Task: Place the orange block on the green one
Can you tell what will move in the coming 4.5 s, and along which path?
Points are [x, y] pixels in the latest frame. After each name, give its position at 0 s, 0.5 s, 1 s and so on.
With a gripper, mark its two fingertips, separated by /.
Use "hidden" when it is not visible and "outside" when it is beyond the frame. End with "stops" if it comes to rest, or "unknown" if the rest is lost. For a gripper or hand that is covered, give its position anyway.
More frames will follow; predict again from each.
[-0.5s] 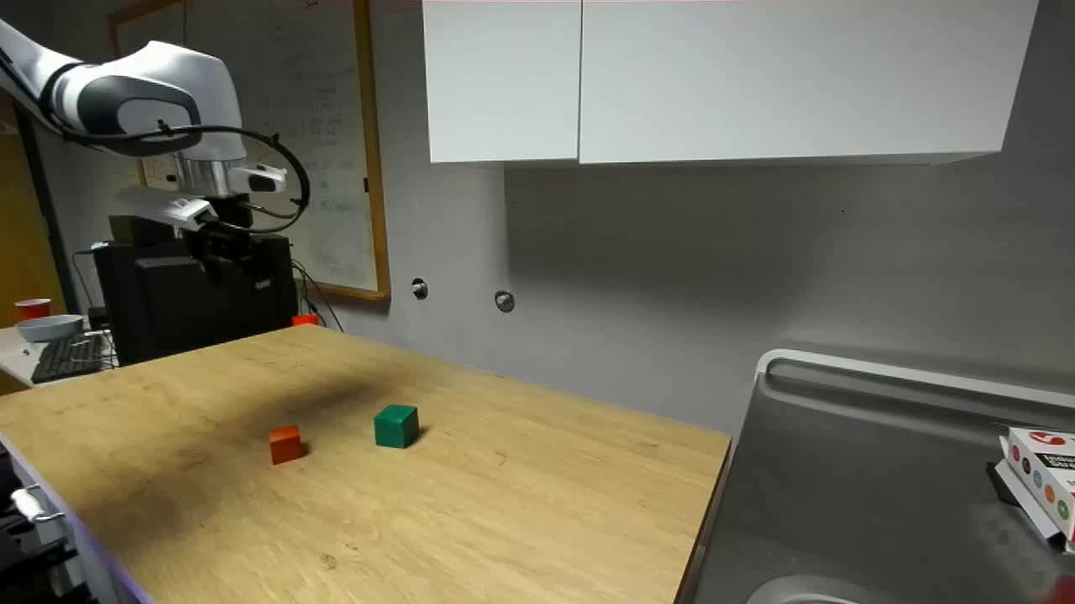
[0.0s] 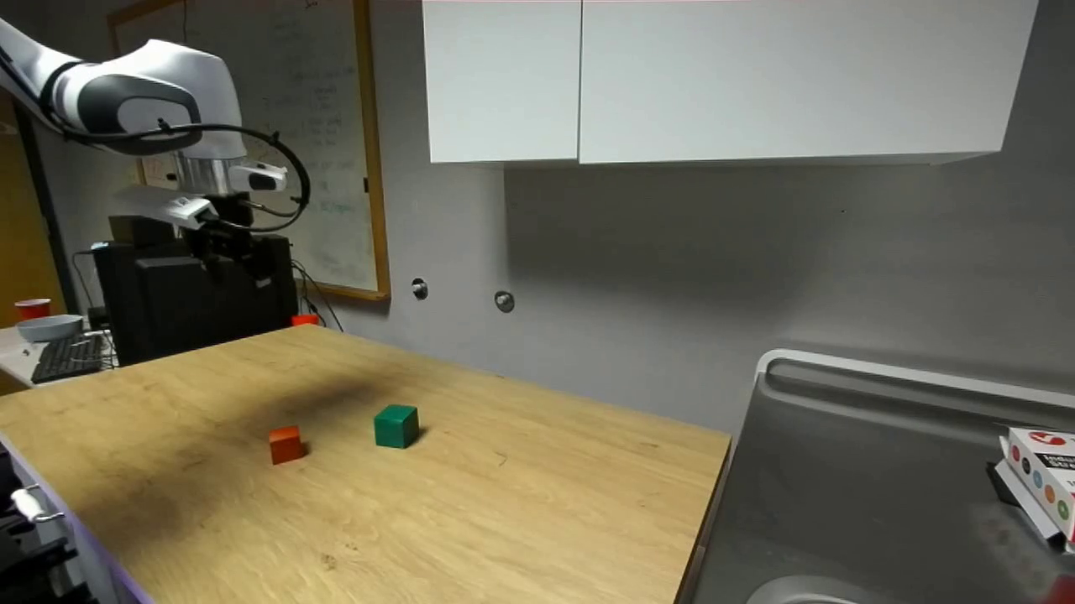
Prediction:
orange block: [286, 445] [286, 445] [286, 445] [286, 445] [286, 444] [297, 436] [329, 405] [357, 381] [379, 393] [390, 402]
gripper: [260, 297]/[218, 284] [273, 310]/[235, 295] [297, 374]/[276, 346] [287, 433]/[284, 396] [263, 462]/[273, 428] [268, 456]/[274, 440] [307, 418]/[310, 404] [337, 391]/[339, 378] [361, 408]/[362, 395] [373, 417]/[374, 404]

